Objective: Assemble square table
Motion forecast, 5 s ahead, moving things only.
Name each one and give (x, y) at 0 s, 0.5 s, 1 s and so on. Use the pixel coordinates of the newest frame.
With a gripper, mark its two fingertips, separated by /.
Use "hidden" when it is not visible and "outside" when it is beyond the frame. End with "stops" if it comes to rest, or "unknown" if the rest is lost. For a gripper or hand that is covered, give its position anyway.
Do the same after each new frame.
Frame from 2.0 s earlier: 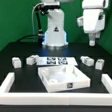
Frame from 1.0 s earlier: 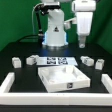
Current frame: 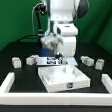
white square tabletop: (63, 78) (63, 78) (63, 79) (64, 79) (72, 81) (85, 83) (86, 84) stops
gripper: (63, 64)/(57, 59) (58, 75)/(54, 69) (57, 74)/(54, 70) (55, 73)/(55, 72) (57, 73)/(57, 72) (81, 77)/(81, 76) (82, 78)/(82, 78) (82, 79)/(82, 78) (83, 81)/(81, 76) (83, 82)/(81, 75) (85, 69)/(86, 63)

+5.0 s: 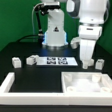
gripper: (85, 69)/(86, 63) (93, 63)/(100, 59) (91, 61)/(104, 59) (91, 59)/(107, 60) (92, 60)/(107, 60) (92, 60)/(107, 61) (94, 62)/(109, 64) (94, 64)/(108, 65) (93, 64)/(106, 66) (96, 65)/(104, 66) (97, 65)/(103, 66)

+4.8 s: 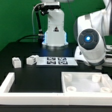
white table leg: (99, 64) (98, 61) (99, 54) (96, 47) (99, 49) (106, 52) (105, 55) (103, 59) (105, 65) (106, 71) (107, 77)
gripper: (97, 65)/(103, 66) (96, 63)/(102, 63) (96, 52)/(103, 52) (92, 47)/(100, 46) (95, 48)/(103, 47) (105, 48)/outside (100, 50)/(108, 49) (99, 52)/(108, 51) (104, 62)/outside (105, 69)/outside (104, 71)/(111, 71)

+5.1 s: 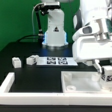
white table leg: (107, 78) (107, 78) (107, 79) (107, 79) (107, 79) (107, 79) (106, 79) (105, 79) (106, 80) stops
gripper: (104, 73)/(111, 72) (104, 75)/outside (100, 75)/outside (99, 75)/outside (100, 73)/outside (99, 75)/outside (99, 77)/(111, 75) (101, 76)/(110, 76) (103, 76)/(109, 78) (101, 76)/outside (97, 77)/outside

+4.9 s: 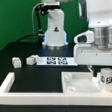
gripper: (97, 77)/outside (97, 78)/outside (103, 77)/outside (104, 76)/(109, 79) (101, 75)/outside (98, 77)/outside (101, 79)/outside (103, 79)/outside (104, 77)/(110, 80) (104, 77)/outside (99, 78)/outside

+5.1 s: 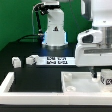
gripper: (98, 78)/outside (102, 79)/outside (102, 78)/(111, 79) (102, 77)/(108, 80) (108, 77)/(110, 81) (107, 76)/outside (102, 76)/outside (99, 78)/outside (104, 78)/outside (108, 78)/(111, 81) (109, 78)/(110, 82)

